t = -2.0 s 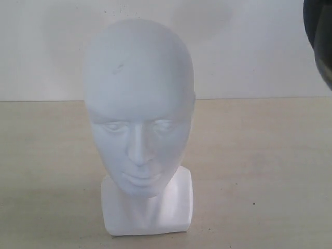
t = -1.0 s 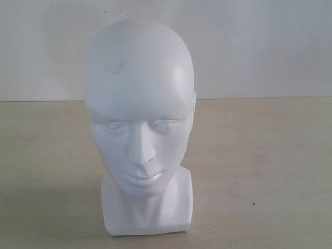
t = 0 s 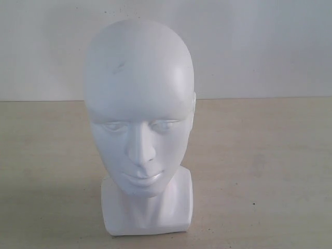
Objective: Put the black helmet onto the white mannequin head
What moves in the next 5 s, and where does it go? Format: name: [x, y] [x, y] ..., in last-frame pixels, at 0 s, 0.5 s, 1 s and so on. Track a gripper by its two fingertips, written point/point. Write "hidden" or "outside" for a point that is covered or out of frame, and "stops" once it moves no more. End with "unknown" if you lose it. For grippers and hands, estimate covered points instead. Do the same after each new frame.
black helmet with tinted visor: hidden hidden hidden hidden [26, 21] [47, 32] [73, 47] [87, 47] [99, 47] stops
right gripper: outside outside outside outside outside outside [136, 16]/[141, 22] [154, 19]/[160, 25] [169, 22]/[175, 27] stops

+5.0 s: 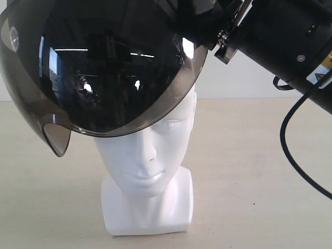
black helmet with tinted visor: [100, 47] [100, 46] [101, 46] [101, 46] [101, 46] [101, 47] [101, 48] [103, 47] [105, 44] [107, 42] [107, 42]
right gripper: [170, 22]/[177, 28] [170, 22]/[177, 28] [171, 22]/[177, 28] [171, 22]/[177, 28] [171, 22]/[177, 28] [171, 22]/[177, 28] [171, 22]/[178, 28] [174, 23]/[180, 29] [178, 24]/[183, 30] stops

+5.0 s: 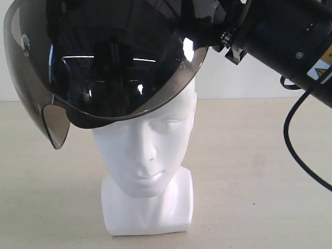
black helmet with tinted visor: [107, 42] [108, 42] [108, 42] [110, 42] [112, 40] [114, 39] [116, 37] [118, 39] [118, 73] [119, 81] [119, 81]
right gripper: [179, 24]/[184, 31] [180, 25]/[185, 31] [180, 25]/[185, 31] [182, 25]/[187, 32] [185, 26]/[189, 32] [188, 27]/[192, 33] [192, 28]/[196, 35] [198, 34]/[201, 40] [201, 70]/[204, 76] [229, 63]/[241, 70] [260, 50]/[277, 59]

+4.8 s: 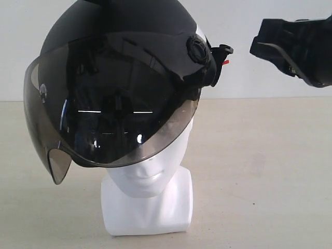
right gripper: [251, 50]/[270, 58] [274, 49]/[288, 60] [297, 48]/[306, 62] [311, 47]/[317, 63] outside [272, 19]/[288, 18] [265, 23]/[280, 21] outside [255, 61]/[271, 77] [244, 53]/[263, 72] [232, 52]/[247, 73]

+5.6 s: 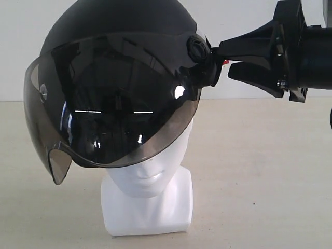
black helmet with tinted visor: [119, 81] [119, 82] [120, 84] [127, 86] stops
right gripper: [218, 50]/[228, 74] [212, 63]/[218, 82] [206, 86]/[209, 92] [209, 103]/[212, 109] [210, 104]/[216, 113] [216, 101]/[231, 116] [219, 90]/[242, 105] [235, 82]/[259, 98] [269, 25]/[285, 30] [184, 18]/[196, 18] [117, 18]/[127, 16]

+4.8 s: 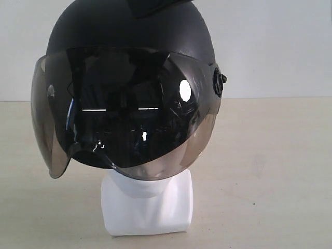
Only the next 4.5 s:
right gripper: [134, 13]/[143, 10] [99, 27]/[109, 24] [92, 43]/[101, 38] [93, 46]/[102, 41] [95, 49]/[104, 43] [96, 52]/[105, 46] stops
left gripper: outside outside [15, 29]/[21, 12] [27, 25]/[33, 6] outside outside [91, 4]/[93, 1] [95, 5]/[98, 2] [99, 6]/[101, 2] [99, 5]/[101, 2]

